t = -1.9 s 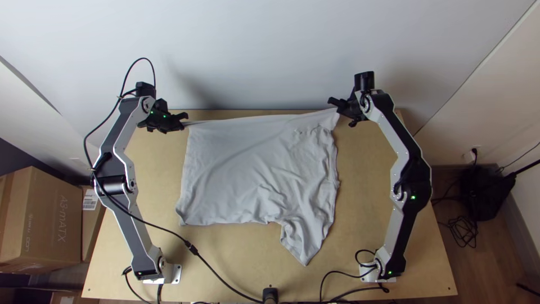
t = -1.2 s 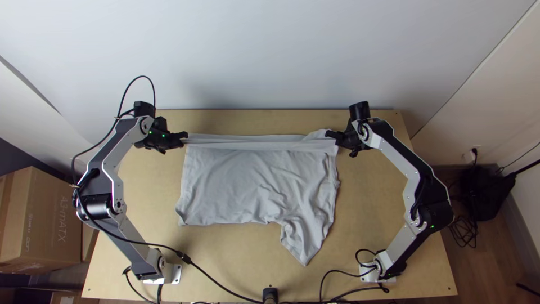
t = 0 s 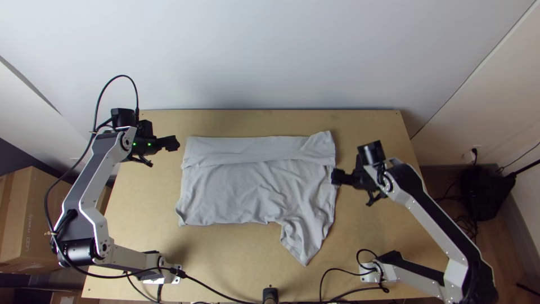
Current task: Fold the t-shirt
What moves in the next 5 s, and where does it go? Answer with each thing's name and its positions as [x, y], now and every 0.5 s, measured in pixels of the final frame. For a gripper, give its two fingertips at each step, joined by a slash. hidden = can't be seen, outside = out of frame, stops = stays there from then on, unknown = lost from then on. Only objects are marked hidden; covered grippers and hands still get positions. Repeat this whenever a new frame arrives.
robot's left gripper: [161, 147]/[182, 144] [156, 149]/[178, 146] [153, 155]/[175, 152] [156, 161]/[178, 160] [159, 211]/[178, 222] [166, 220]/[188, 228] [169, 218]/[192, 223] [165, 220]/[188, 225] [165, 221]/[188, 227] [163, 215]/[185, 222] [158, 210]/[178, 215]
robot's right gripper: [331, 178]/[354, 182] [319, 233]/[343, 233] [308, 241]/[331, 241] [306, 243]/[329, 242] [309, 239]/[332, 239] [310, 239]/[332, 239] [310, 238]/[332, 238] [310, 237]/[333, 237] [311, 235]/[333, 235] [325, 211]/[347, 216] [335, 203]/[356, 210]

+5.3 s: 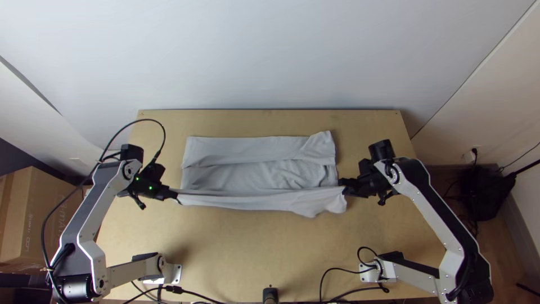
light gray t-shirt: [262, 173] [262, 167] [262, 160] [262, 157] [262, 156] [262, 156] [262, 156] [252, 157] [236, 160] [215, 159] [201, 158]
robot's left gripper: [163, 194]/[180, 199] [176, 167]/[176, 167] [182, 143]/[182, 143] [188, 139]/[188, 139] [181, 139]/[198, 141] [167, 141]/[180, 136] [174, 162]/[184, 155] [193, 158]/[204, 153] [187, 163]/[199, 158] [121, 163]/[140, 158] [132, 132]/[157, 142]
robot's right gripper: [332, 190]/[353, 195] [327, 166]/[347, 170] [321, 143]/[340, 148] [318, 127]/[336, 132] [321, 128]/[339, 133] [345, 101]/[358, 116] [351, 94]/[357, 113] [343, 99]/[350, 117] [343, 105]/[350, 124] [345, 111]/[354, 128] [352, 115]/[362, 131]

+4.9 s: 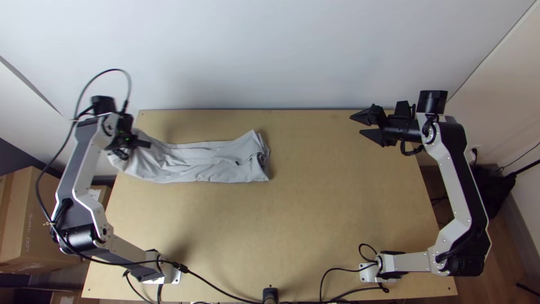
light gray t-shirt: [195, 158] [224, 159] [226, 159] [227, 159] [229, 160] [229, 160] [229, 160] [229, 160] [234, 159] [247, 158] [319, 144]
robot's left gripper: [119, 138]/[145, 145] [189, 126]/[210, 142] [233, 138]/[251, 154] [253, 144]/[271, 159] [218, 118]/[244, 125] [177, 115]/[205, 115] [168, 114]/[196, 113] [163, 115]/[190, 113] [148, 115]/[176, 112] [147, 115]/[175, 112] [139, 114]/[168, 111]
robot's right gripper: [349, 115]/[360, 130] [358, 121]/[369, 137] [362, 132]/[373, 147] [333, 146]/[346, 158] [285, 149]/[304, 155] [249, 150]/[271, 148] [256, 155]/[277, 153] [251, 153]/[271, 156] [246, 156]/[263, 161] [265, 154]/[280, 161] [339, 145]/[351, 155]

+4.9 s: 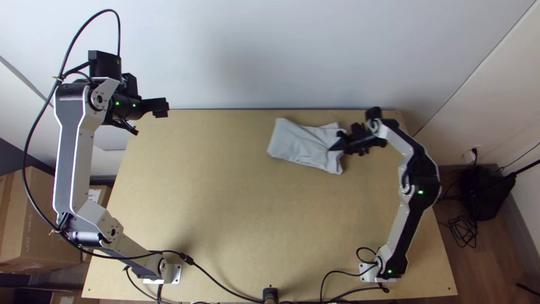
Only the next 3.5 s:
light gray t-shirt: [308, 145] [363, 140] [377, 139] stops
robot's left gripper: [141, 114]/[170, 111] [138, 113]/[167, 111] [126, 111]/[157, 108] [91, 105]/[125, 99] [51, 155]/[92, 146] [94, 192]/[128, 183] [128, 189]/[155, 184] [128, 189]/[155, 183]
robot's right gripper: [325, 144]/[337, 154] [384, 142]/[394, 153] [425, 135]/[439, 147] [491, 64]/[529, 70] [492, 98]/outside [451, 186]/[500, 188] [371, 178]/[399, 177] [367, 183]/[393, 183]

